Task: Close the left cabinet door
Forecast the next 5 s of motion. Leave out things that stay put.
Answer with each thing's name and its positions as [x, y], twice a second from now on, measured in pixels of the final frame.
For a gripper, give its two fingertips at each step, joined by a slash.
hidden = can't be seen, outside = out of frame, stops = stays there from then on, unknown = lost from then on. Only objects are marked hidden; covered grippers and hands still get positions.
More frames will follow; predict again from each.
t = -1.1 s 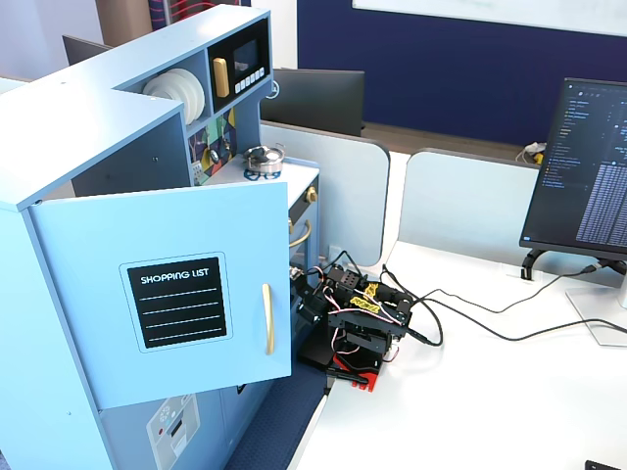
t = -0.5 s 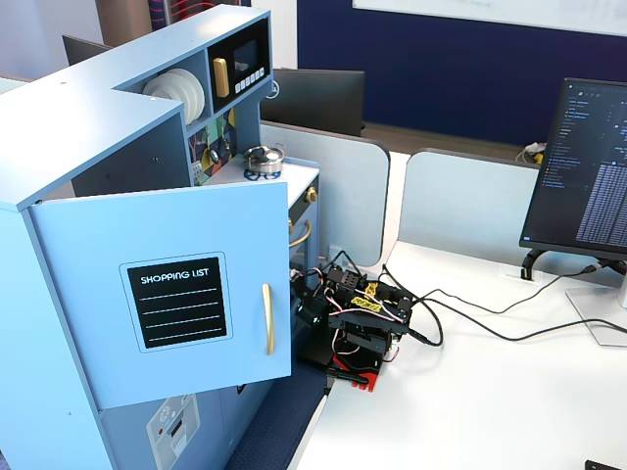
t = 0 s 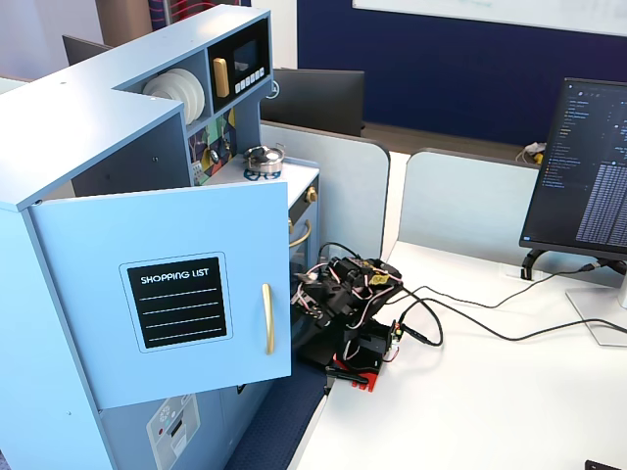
light blue cabinet door with shopping list: [174, 292] [174, 292] [174, 292] [172, 286] [158, 271] [135, 256] [127, 253] stops
black robot gripper: [281, 339]/[292, 352] [322, 375]/[339, 382] [330, 408]/[345, 415] [294, 401]/[310, 408] [237, 357]/[249, 367] [187, 305]/[192, 317] [181, 290]/[185, 303] [195, 287]/[198, 298] [230, 299]/[235, 309] [251, 306]/[258, 318] [273, 312]/[281, 326]

